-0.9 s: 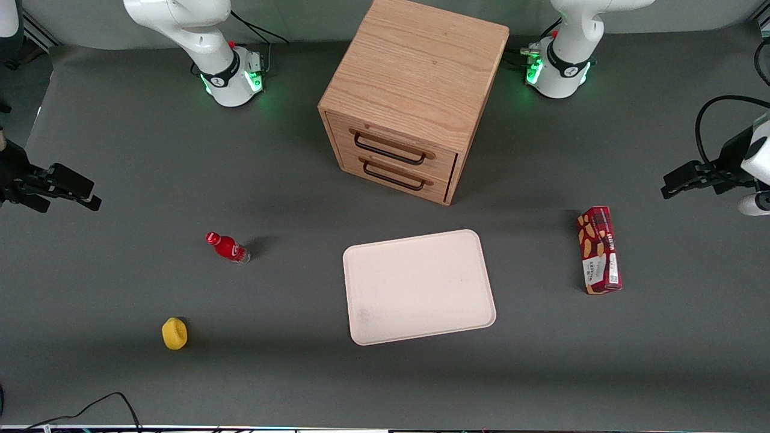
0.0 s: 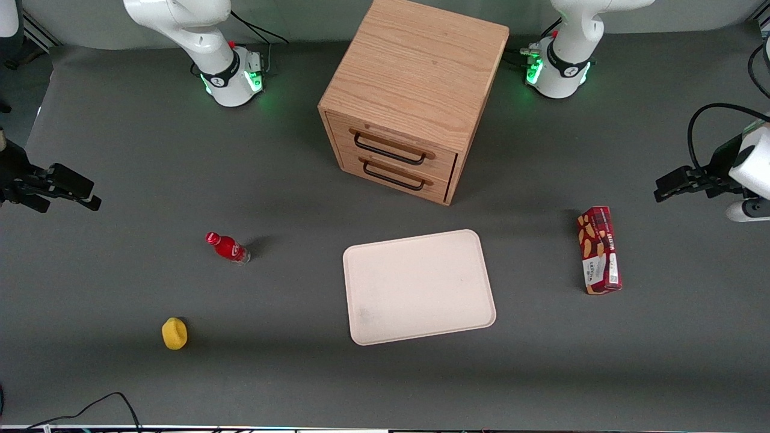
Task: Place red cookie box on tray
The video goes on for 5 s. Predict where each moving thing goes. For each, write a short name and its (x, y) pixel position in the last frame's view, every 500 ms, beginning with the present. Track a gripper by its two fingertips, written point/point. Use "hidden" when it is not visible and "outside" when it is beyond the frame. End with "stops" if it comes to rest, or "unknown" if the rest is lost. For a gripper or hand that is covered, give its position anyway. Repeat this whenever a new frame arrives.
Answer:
red cookie box: (599, 249) (599, 249) (599, 249) (574, 254) (548, 259) (495, 270) (476, 274) stops
right gripper: (657, 183)/(656, 197) (630, 217)/(630, 228) (605, 241)/(605, 248) (575, 248)/(575, 255) (545, 255)/(546, 262) (485, 269)/(486, 276) (463, 272)/(464, 279) (464, 275)/(465, 282) (515, 244)/(516, 254) (580, 204)/(581, 217) (646, 163)/(647, 179)

